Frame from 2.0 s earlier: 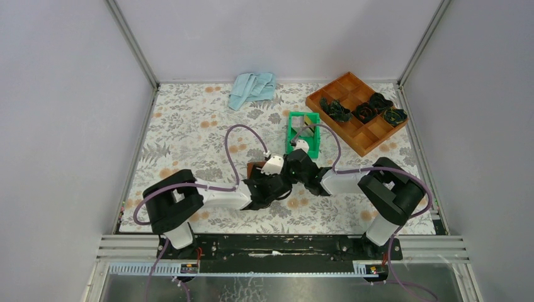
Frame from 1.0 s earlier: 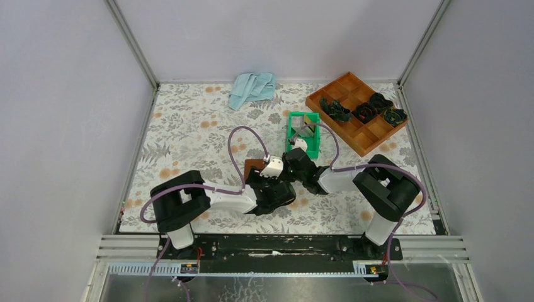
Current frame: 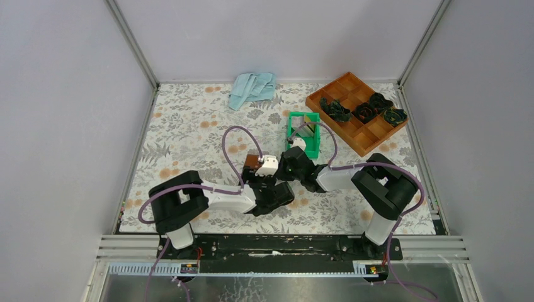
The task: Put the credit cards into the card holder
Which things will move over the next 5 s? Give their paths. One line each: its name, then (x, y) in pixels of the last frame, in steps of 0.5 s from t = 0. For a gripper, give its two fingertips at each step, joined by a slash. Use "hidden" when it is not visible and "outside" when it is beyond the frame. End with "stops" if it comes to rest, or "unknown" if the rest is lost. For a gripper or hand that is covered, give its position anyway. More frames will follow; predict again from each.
brown leather card holder: (256, 165) (259, 159) (260, 157) (260, 155) (259, 154) (259, 154) (259, 154) (259, 156) stops
robot's left gripper: (241, 173)/(259, 174) (237, 168)/(247, 168) (232, 161)/(244, 160) (230, 156)/(242, 154) (228, 156)/(241, 154) (228, 146)/(243, 141) (231, 149)/(243, 145) (232, 158)/(242, 153) (237, 168)/(249, 165) (234, 171)/(246, 167) (234, 166)/(246, 163)
robot's right gripper: (275, 172)/(276, 172) (275, 172)/(276, 172) (275, 172)/(276, 172) (275, 171)/(275, 171) (273, 170)/(276, 170) (273, 169)/(279, 170) (272, 156)/(277, 156) (272, 160)/(275, 160) (274, 161)/(277, 161) (267, 150)/(273, 149) (267, 159)/(275, 159)

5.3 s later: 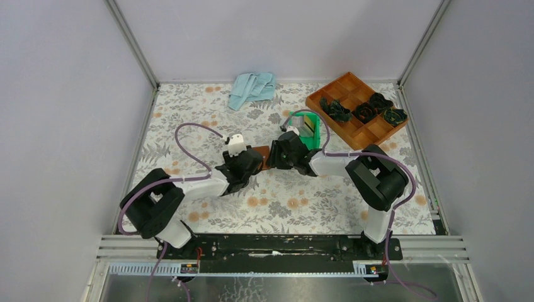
brown leather card holder: (261, 158) (260, 158) (259, 157) (258, 156) (257, 155) (258, 152) (263, 156) (267, 163) (262, 168) (257, 174) (254, 178)
robot's left gripper: (237, 163)/(249, 160) (235, 165)/(247, 162) (235, 165)/(246, 162) (234, 165)/(246, 162) (234, 165)/(246, 162) (232, 159)/(245, 155) (220, 147)/(233, 140) (220, 142)/(231, 135) (233, 149)/(238, 146) (244, 156)/(247, 155) (242, 155)/(246, 153)
robot's right gripper: (267, 162)/(274, 163) (263, 164)/(270, 165) (263, 163)/(270, 164) (263, 161)/(269, 162) (263, 161)/(265, 161) (265, 156)/(265, 156) (265, 161)/(265, 161) (263, 171)/(263, 171) (258, 181)/(258, 181) (258, 186)/(258, 186) (258, 185)/(258, 185)

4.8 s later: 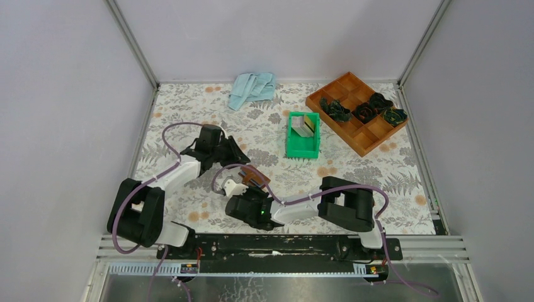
robot's left gripper: (246, 160)/(249, 158) (242, 153)/(248, 150) (247, 157)/(253, 154) (247, 162)/(253, 159) (247, 155)/(253, 152) (253, 161)/(258, 158) (253, 158)/(258, 156) (252, 159)/(257, 157) (259, 154)/(265, 153) (257, 161)/(263, 161) (258, 163)/(261, 163)

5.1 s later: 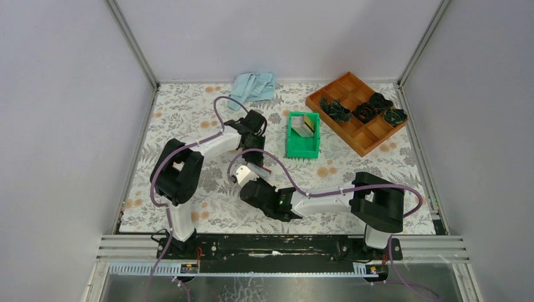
brown leather card holder: (259, 169) (258, 169) (257, 170) (256, 171) hidden hidden (253, 185) (257, 191) (258, 192) (263, 191) (265, 191)
robot's left gripper: (258, 163)/(261, 163) (256, 166)/(258, 167) (254, 170)/(255, 170) (253, 177)/(253, 177) (253, 185)/(254, 185) (255, 188)/(255, 188) (260, 191)/(260, 191) (261, 192)/(261, 192) (261, 193)/(261, 193) (267, 188)/(267, 188) (268, 188)/(268, 188)
robot's right gripper: (257, 183)/(257, 183) (257, 183)/(257, 183) (257, 183)/(257, 183) (257, 183)/(257, 183) (257, 188)/(261, 183) (260, 191)/(266, 183) (272, 194)/(281, 185) (277, 183)/(288, 176) (291, 171)/(293, 170) (277, 173)/(277, 173) (277, 172)/(277, 172)

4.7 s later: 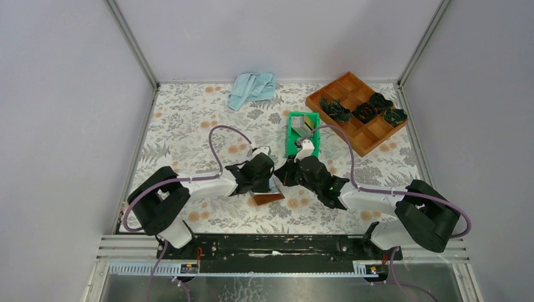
robot's left gripper: (268, 188)/(268, 188) (268, 188)/(268, 188) (268, 188)/(268, 188) (268, 188)/(268, 188) (268, 187)/(268, 187) (260, 192)/(260, 192) (256, 200)/(256, 200) (256, 205)/(256, 205) (255, 205)/(256, 205) (255, 204)/(255, 204) (253, 201)/(253, 201)
robot's right gripper: (275, 171)/(275, 171) (276, 173)/(276, 173) (270, 171)/(270, 171) (263, 176)/(263, 176) (262, 175)/(262, 175) (259, 173)/(259, 173) (260, 173)/(260, 173) (260, 173)/(260, 173) (264, 173)/(264, 173) stops

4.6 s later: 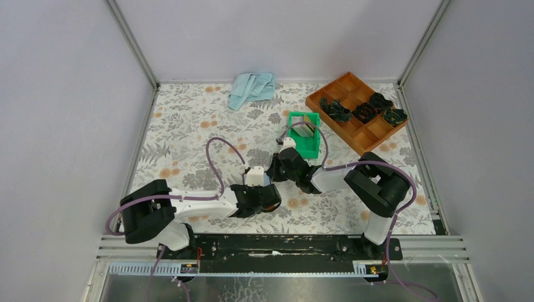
robot's left gripper: (255, 203)/(255, 203) (253, 201)/(253, 201) (248, 200)/(248, 200) (242, 196)/(242, 196) (238, 192)/(239, 192) (239, 192)/(239, 192) (239, 191)/(239, 191) (239, 188)/(241, 188) (242, 189)/(244, 189) (245, 194)/(246, 193) (244, 200)/(246, 200)
robot's right gripper: (268, 172)/(268, 172) (265, 172)/(267, 172) (264, 173)/(266, 172) (263, 173)/(265, 173) (263, 175)/(265, 175) (256, 176)/(258, 175) (245, 176)/(248, 175) (245, 177)/(248, 176) (247, 174)/(250, 173) stops

